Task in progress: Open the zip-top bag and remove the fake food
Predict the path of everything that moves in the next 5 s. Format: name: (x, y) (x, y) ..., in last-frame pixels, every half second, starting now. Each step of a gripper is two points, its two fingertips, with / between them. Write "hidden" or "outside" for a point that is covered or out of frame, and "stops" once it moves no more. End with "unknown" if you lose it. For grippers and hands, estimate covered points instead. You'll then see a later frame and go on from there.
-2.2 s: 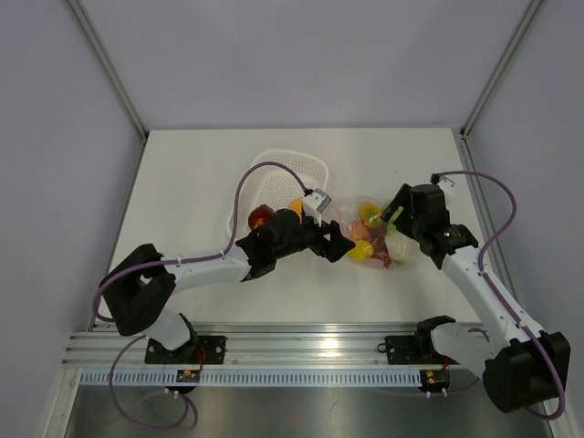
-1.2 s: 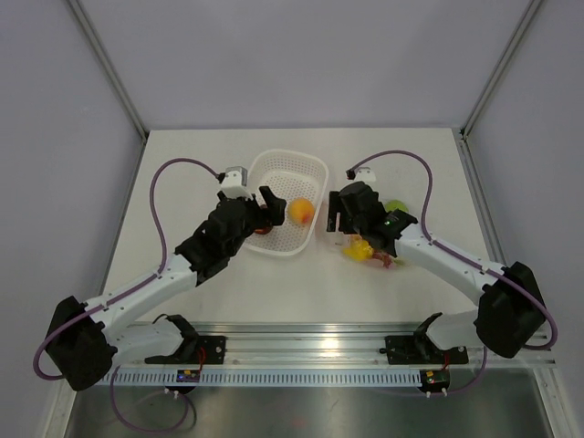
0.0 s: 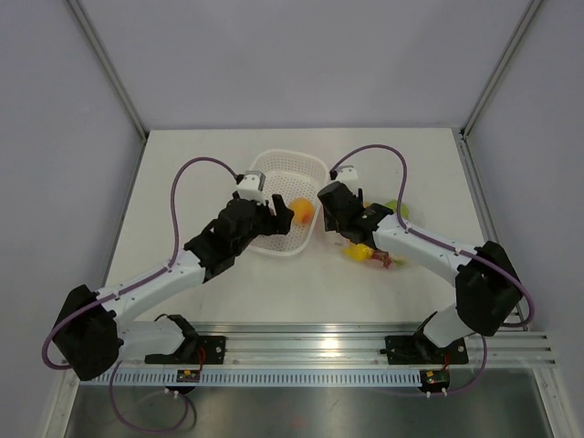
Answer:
clear zip-top bag: (370, 233) (370, 233) (372, 234) (374, 235) (376, 236) (379, 237) stops
yellow pear: (360, 250) (360, 250) (361, 253) (363, 256) (365, 259) (367, 260) (369, 261) (372, 262) stops
pale green cabbage: (399, 245) (399, 245) hidden hidden hidden (408, 242) stops
robot's left gripper: (268, 209)/(292, 212) (265, 208)/(289, 209) (302, 222)/(321, 232) (317, 224)/(333, 234) (335, 229)/(350, 241) (340, 229)/(358, 242) (343, 233)/(361, 245) (350, 236)/(368, 247) (360, 242)/(368, 248) (357, 237)/(365, 244) (343, 235)/(352, 241)
robot's right gripper: (333, 219)/(350, 217) (343, 219)/(344, 218) (352, 219)/(352, 219) (355, 220)/(355, 220) (357, 222)/(357, 222) (359, 222)/(359, 222) (360, 223)/(360, 223) (360, 223)/(360, 223) (361, 223)/(361, 223) (363, 223)/(363, 223) (370, 225)/(370, 225)

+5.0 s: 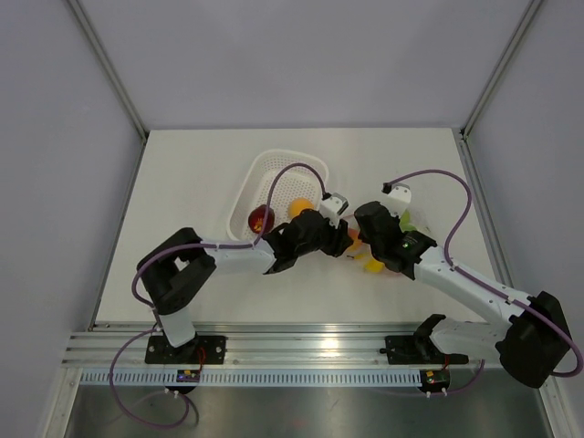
small red-orange peach: (351, 238) (331, 219) (305, 210) (278, 208) (277, 214) hidden (276, 215) stops
dark red apple: (261, 219) hidden hidden (253, 224) (252, 231) hidden (251, 230) stops
robot's left gripper: (342, 234)/(352, 240) (331, 222)/(341, 228) (277, 192)/(289, 194) (268, 205)/(279, 206) (266, 206)/(285, 207) (309, 222)/(326, 230) (338, 240)/(351, 253) (346, 238)/(358, 252) (352, 242)/(363, 260) (358, 249)/(365, 265) (364, 252)/(369, 269)

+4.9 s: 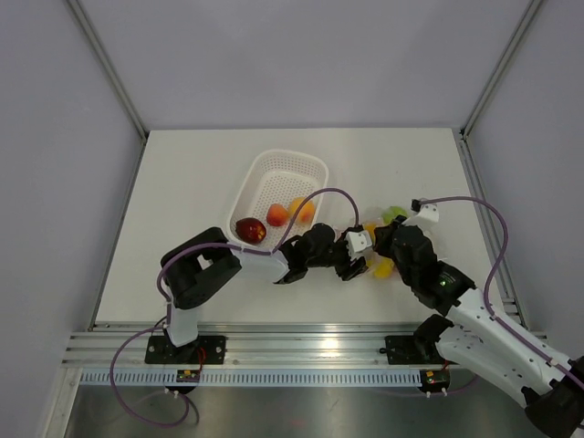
yellow pear: (381, 267) (381, 269) (382, 270) (386, 273) (389, 275) (390, 275) (389, 274) (389, 271) (386, 267) (377, 258) (368, 255)
robot's left gripper: (363, 251)/(369, 268) (362, 254)/(367, 270) (365, 260)/(369, 276) (370, 269)/(372, 286) (373, 272)/(376, 289) (374, 270)/(377, 288) (377, 271)/(380, 288) (380, 271)/(383, 284) (371, 264)/(374, 277) (361, 255)/(367, 268) (354, 254)/(360, 265)
robot's right gripper: (377, 229)/(377, 229) (376, 237)/(387, 241) (389, 241)/(397, 246) (391, 246)/(398, 252) (391, 254)/(397, 260) (402, 253)/(411, 263) (391, 263)/(397, 269) stops

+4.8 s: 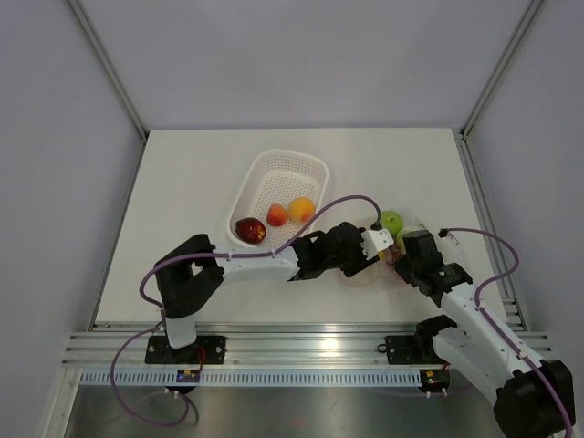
yellow pear: (373, 255) (361, 255) (333, 237) (303, 215) (276, 192) (273, 195) (264, 201) stops
robot's left gripper: (360, 251)/(366, 263) (346, 253)/(351, 263) (325, 240)/(331, 251) (290, 215)/(299, 223) (261, 193)/(272, 197) (262, 196)/(278, 200) (276, 204)/(294, 210) (299, 211)/(315, 220) (304, 231)/(319, 241) (324, 261)/(337, 274) (332, 261)/(346, 277)
robot's right gripper: (396, 264)/(398, 266) (396, 264)/(398, 266) (396, 264)/(398, 266) (396, 264)/(398, 267) (396, 264)/(398, 267) (395, 265)/(397, 267) (395, 264)/(398, 267) (393, 247)/(400, 255) (383, 230)/(391, 239) (374, 223)/(382, 231) (369, 222)/(376, 229)

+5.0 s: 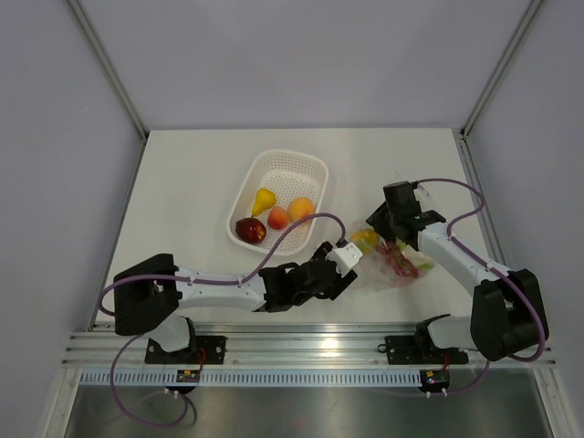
orange-green mango: (362, 242) (364, 241) hidden hidden hidden hidden hidden hidden hidden hidden (352, 234)
robot's left gripper: (332, 261)/(346, 277) (338, 254)/(354, 271) (344, 241)/(359, 258) (346, 242)/(359, 260) (349, 239)/(362, 256) (348, 241)/(361, 257) (346, 238)/(359, 254) (339, 238)/(352, 253) stops
robot's right gripper: (368, 222)/(376, 229) (367, 223)/(374, 230) (365, 227)/(373, 234) (364, 229)/(372, 236) (373, 227)/(381, 234) (377, 225)/(386, 232) (373, 228)/(380, 234) (367, 225)/(376, 230) (364, 226)/(370, 230) (373, 217)/(382, 222) (359, 206)/(370, 211)

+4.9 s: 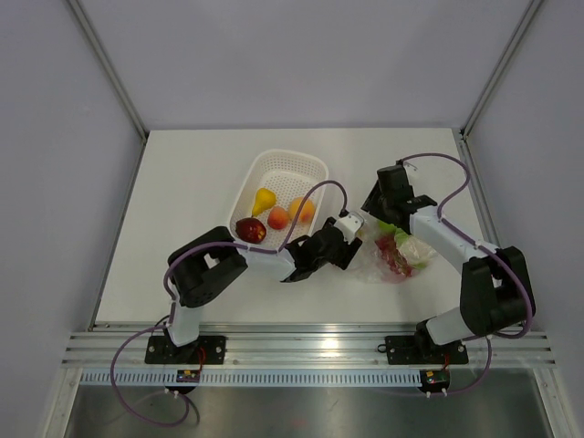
orange-green mango: (353, 235) (351, 233) (351, 232) hidden hidden hidden hidden hidden (312, 211) (297, 206) (282, 200)
robot's left gripper: (338, 238)/(353, 251) (337, 238)/(353, 250) (337, 234)/(355, 244) (338, 231)/(358, 241) (334, 236)/(355, 246) (333, 237)/(351, 246) (338, 237)/(354, 250) (325, 235)/(340, 249) (304, 220)/(320, 233) (261, 200)/(281, 205) (260, 205)/(279, 207)
robot's right gripper: (365, 206)/(376, 212) (347, 204)/(357, 210) (344, 210)/(354, 215) (342, 210)/(352, 215) (341, 212)/(351, 217) (342, 212)/(352, 217) (346, 210)/(357, 216) (349, 211)/(359, 217) stops

